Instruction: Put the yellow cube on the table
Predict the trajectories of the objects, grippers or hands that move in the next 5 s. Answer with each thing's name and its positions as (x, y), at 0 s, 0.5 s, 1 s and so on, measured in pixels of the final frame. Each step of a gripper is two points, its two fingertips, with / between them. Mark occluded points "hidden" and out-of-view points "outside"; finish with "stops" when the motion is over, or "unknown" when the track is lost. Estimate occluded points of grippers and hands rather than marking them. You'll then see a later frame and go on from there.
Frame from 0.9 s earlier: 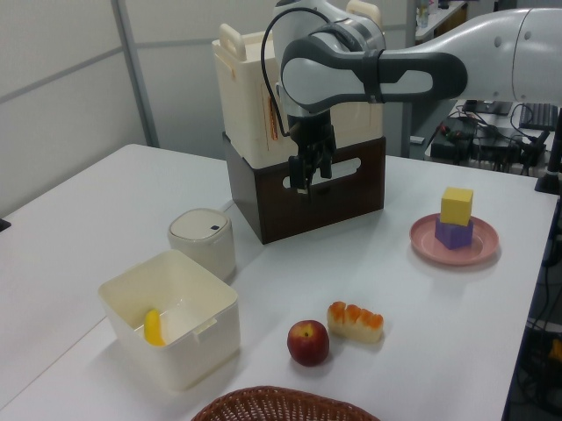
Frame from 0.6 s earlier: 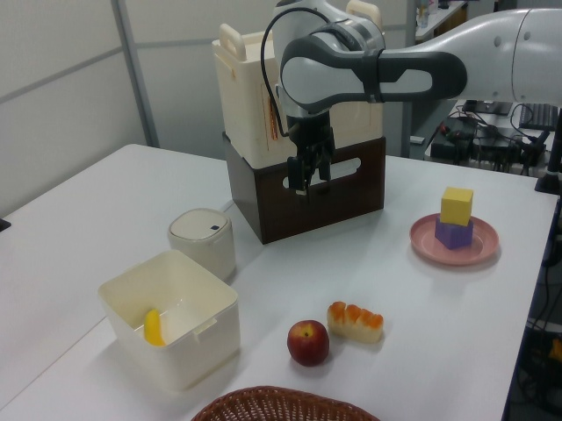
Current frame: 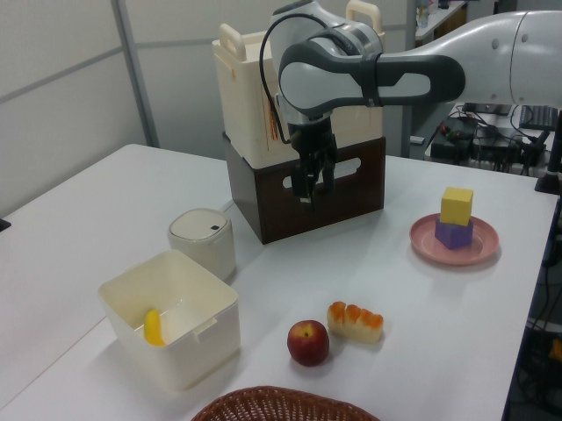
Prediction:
gripper: (329, 188)/(311, 211) (344, 207)/(328, 229) (348, 254)/(335, 279) (358, 284)/(346, 309) (360, 297)/(352, 319) (356, 289)/(350, 308) (373, 218)/(360, 242) (420, 181)/(411, 203) (465, 171)/(459, 189) (468, 179)/(462, 196) (464, 189)/(459, 204)

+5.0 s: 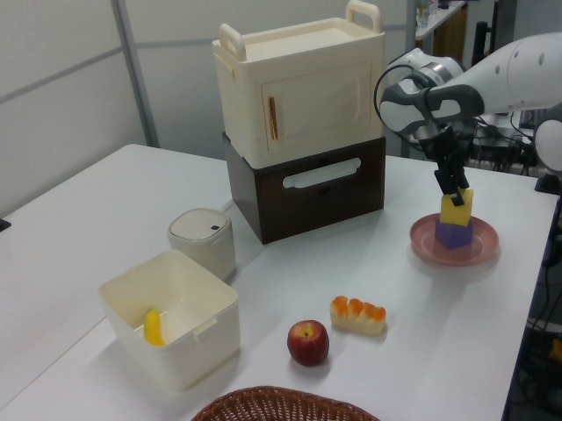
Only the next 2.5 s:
yellow cube: (457, 206) (447, 205) (417, 207) (366, 235) (324, 267) (297, 291)
gripper: (465, 188)/(459, 204) (455, 191)/(452, 201) (423, 191)/(421, 201) (371, 223)/(368, 235) (332, 249)/(325, 261) (324, 242)/(311, 265)

